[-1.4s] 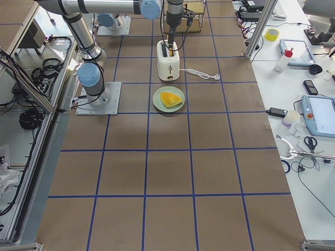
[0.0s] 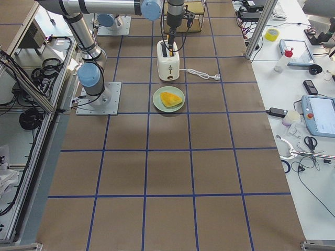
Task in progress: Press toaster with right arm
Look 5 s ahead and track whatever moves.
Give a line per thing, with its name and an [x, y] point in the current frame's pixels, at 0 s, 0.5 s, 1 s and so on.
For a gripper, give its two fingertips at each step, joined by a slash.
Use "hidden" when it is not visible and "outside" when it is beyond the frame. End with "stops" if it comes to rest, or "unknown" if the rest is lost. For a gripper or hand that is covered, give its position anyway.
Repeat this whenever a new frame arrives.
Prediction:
robot's right gripper: [173, 39]/[171, 49] [173, 39]/[171, 49] [173, 39]/[171, 49] [175, 40]/[173, 50] [176, 42]/[174, 50] [176, 48]/[176, 50] [175, 57]/[175, 57] [171, 64]/[171, 64] [170, 68]/[170, 68] stops

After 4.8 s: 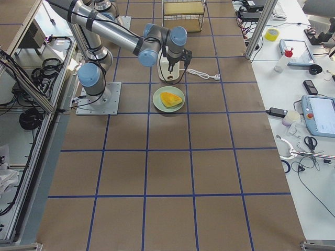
robot's right gripper: [171, 68]/[171, 68] [170, 70]/[170, 71] [171, 71]/[171, 71] [171, 72]/[171, 72] [172, 72]/[172, 72] [172, 71]/[172, 71] [173, 64]/[171, 71] [175, 55]/[171, 67] [177, 48]/[175, 59] [177, 39]/[176, 50] [176, 36]/[175, 46]

